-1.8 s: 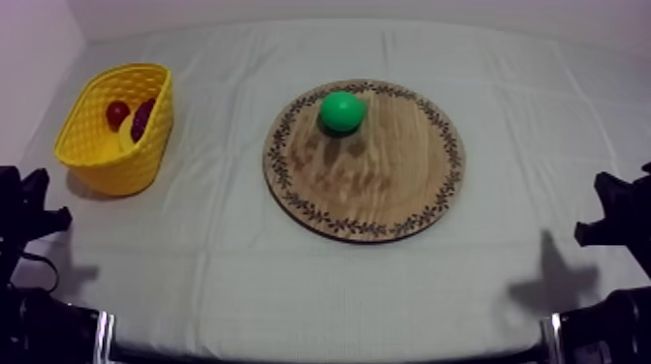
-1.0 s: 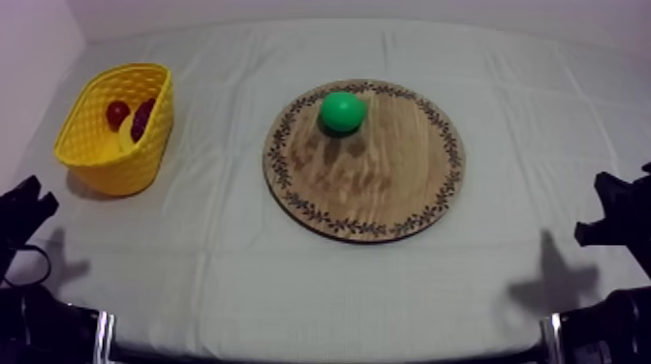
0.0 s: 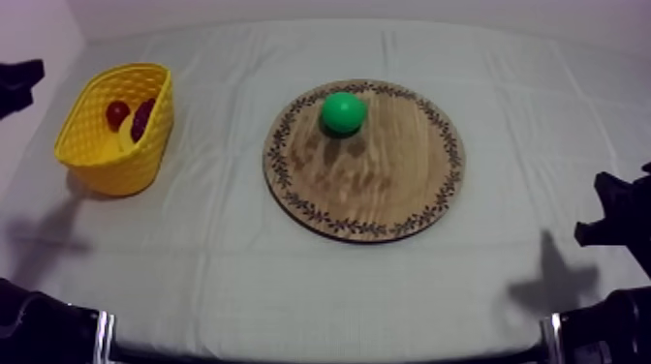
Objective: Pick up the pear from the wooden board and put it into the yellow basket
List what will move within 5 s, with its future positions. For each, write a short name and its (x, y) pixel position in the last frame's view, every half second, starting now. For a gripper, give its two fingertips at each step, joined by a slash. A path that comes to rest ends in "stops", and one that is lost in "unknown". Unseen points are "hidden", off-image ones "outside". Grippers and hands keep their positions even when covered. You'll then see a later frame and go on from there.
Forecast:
robot's left gripper: (44, 73)/(44, 73) (107, 10)/(107, 10) outside (284, 34)/(284, 34) (302, 43)/(313, 44) (278, 44)/(339, 51) (273, 68)/(340, 74) (294, 99)/(355, 106) (306, 106)/(363, 111) (315, 110)/(363, 114) (316, 114)/(355, 118)

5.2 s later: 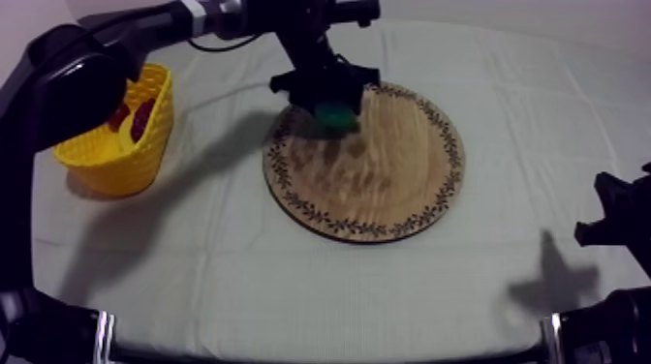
green toy pear: (336, 107) (290, 61) (181, 47) (137, 77) (102, 110) (103, 154) (101, 162) stops
robot's left gripper: (311, 106)/(350, 109) (267, 66)/(310, 70) (165, 54)/(206, 53) (93, 79)/(130, 74) (90, 113)/(130, 108) (83, 111)/(135, 105) (88, 115)/(104, 114) (82, 152)/(83, 152) (72, 189)/(73, 189) (66, 197)/(66, 197) (55, 187)/(55, 187)

